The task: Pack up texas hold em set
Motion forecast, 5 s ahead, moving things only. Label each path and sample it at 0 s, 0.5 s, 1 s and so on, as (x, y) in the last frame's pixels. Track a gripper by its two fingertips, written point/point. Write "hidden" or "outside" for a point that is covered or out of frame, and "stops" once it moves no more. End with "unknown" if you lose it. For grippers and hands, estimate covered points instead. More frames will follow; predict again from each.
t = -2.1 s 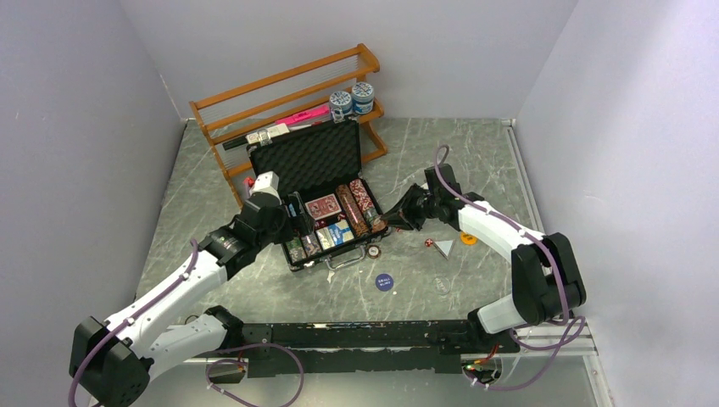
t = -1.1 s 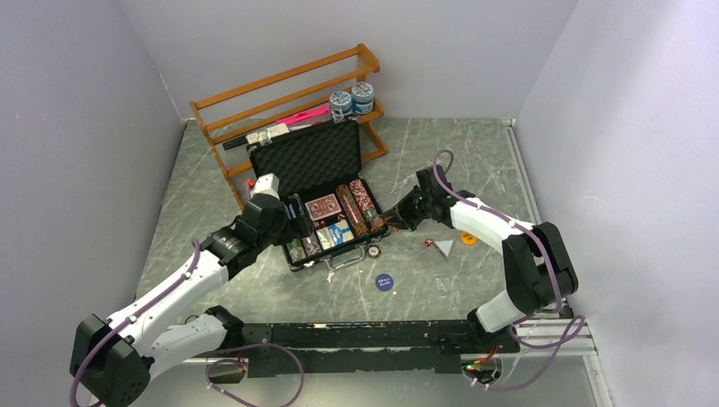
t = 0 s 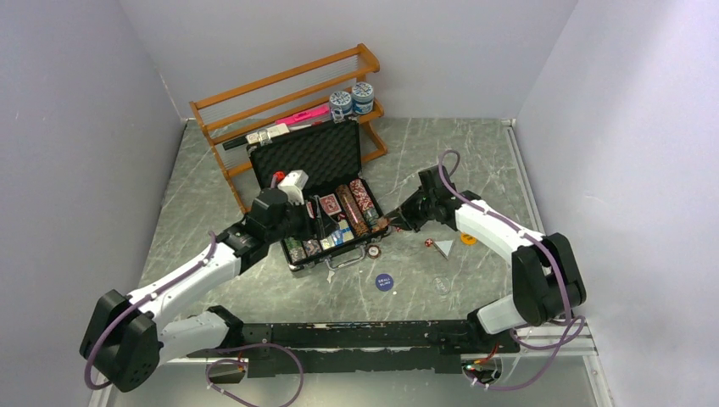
robot's right gripper: (387, 217)/(390, 221) (388, 228)/(390, 232) (385, 227)/(388, 231) (383, 217)/(386, 221) (382, 221)/(385, 225) (379, 223)/(382, 227) (386, 224)/(388, 228) (387, 214)/(400, 233) (377, 209)/(397, 222) (372, 220)/(394, 217) (376, 225)/(387, 220)

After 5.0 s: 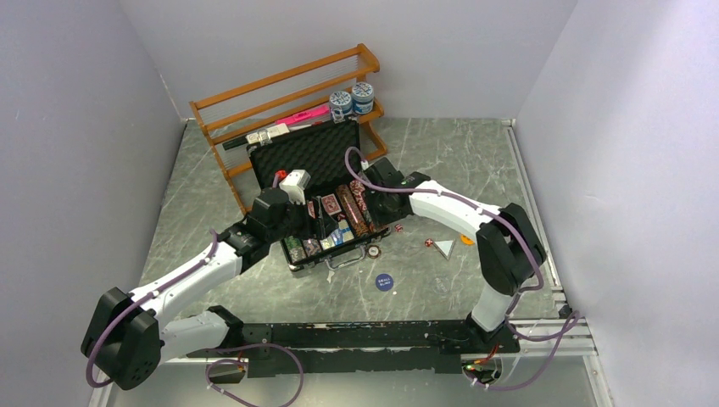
robot's left gripper: (317, 221)/(337, 224) (317, 221)/(337, 224) (317, 222)/(337, 225) (317, 222)/(337, 225) (317, 222)/(337, 225) (317, 222)/(337, 225) (316, 226)/(336, 229) (315, 226)/(336, 229) (311, 222)/(332, 225) (296, 219)/(320, 219) (296, 219)/(320, 218)
robot's right gripper: (376, 225)/(388, 220) (372, 221)/(382, 217) (372, 223)/(382, 219) (371, 226)/(381, 223) (365, 224)/(385, 220) (369, 225)/(385, 221) (370, 224)/(382, 221) (373, 226)/(385, 223) (392, 207)/(417, 208) (417, 237)/(432, 237) (397, 234)/(410, 232)

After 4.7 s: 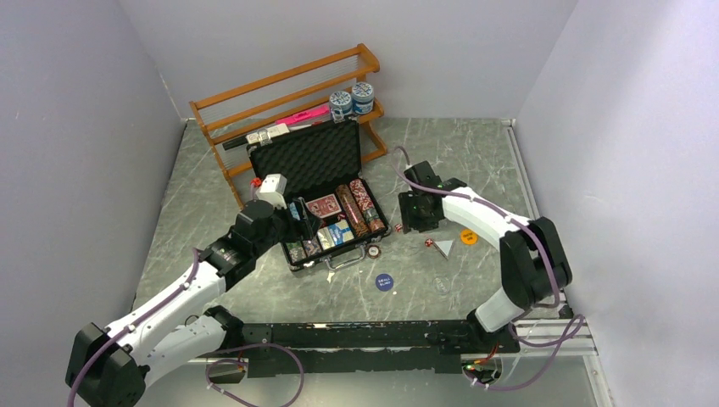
robot's left gripper: (297, 219)/(320, 219) (295, 219)/(319, 218) (293, 220)/(318, 219) (291, 220)/(316, 219) (275, 218)/(301, 214) stops
robot's right gripper: (405, 231)/(419, 230) (396, 231)/(407, 229) (393, 229)/(400, 227) (389, 215)/(395, 214) (336, 206)/(342, 204) (328, 220)/(334, 218) stops

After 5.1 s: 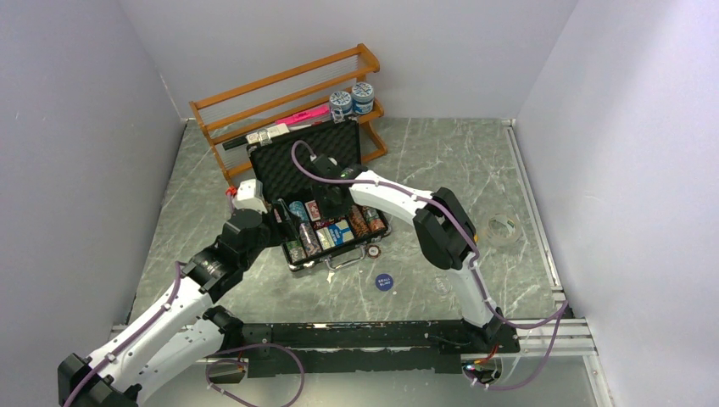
robot's right gripper: (325, 220)/(335, 217) (322, 225)/(336, 221) (315, 226)/(336, 219) (314, 225)/(335, 219) (312, 227)/(332, 222) (312, 227)/(333, 221) (313, 227)/(330, 222) (313, 226)/(332, 222) (322, 212)/(343, 207) (418, 217)/(438, 219) (428, 237)/(439, 242)

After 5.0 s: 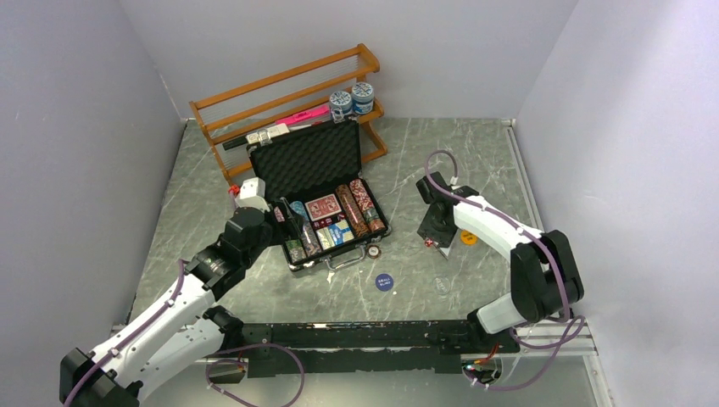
red die: (429, 243) (428, 243) (427, 242) (426, 241) hidden hidden hidden hidden hidden (335, 219) (335, 219)
robot's right gripper: (427, 237)/(439, 243) (425, 234)/(434, 240) (426, 236)/(435, 242) (426, 237)/(431, 240) (354, 208)/(360, 208) (330, 219)/(336, 218) stops

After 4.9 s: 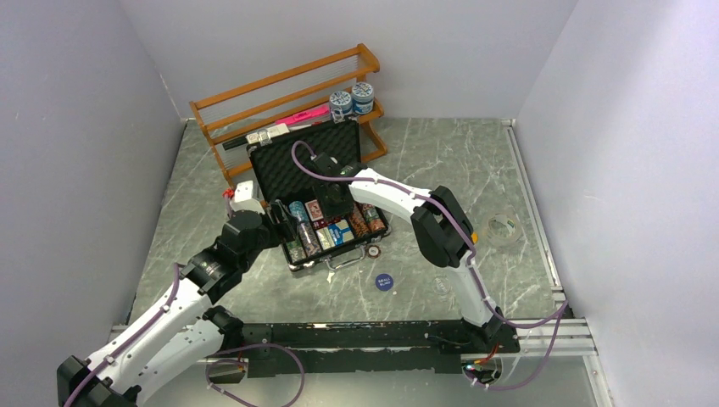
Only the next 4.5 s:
robot's left gripper: (269, 224)/(296, 219) (269, 224)/(296, 219) (269, 224)/(296, 219) (269, 224)/(296, 219) (271, 225)/(297, 220) (298, 219)/(317, 222) (332, 204)/(349, 214) (339, 214)/(353, 225) stops
robot's right gripper: (329, 219)/(339, 216) (328, 219)/(340, 215) (325, 217)/(334, 214) (324, 219)/(333, 216) (321, 217)/(330, 214) (330, 202)/(339, 200) (389, 204)/(397, 206) (400, 205)/(408, 207) stops

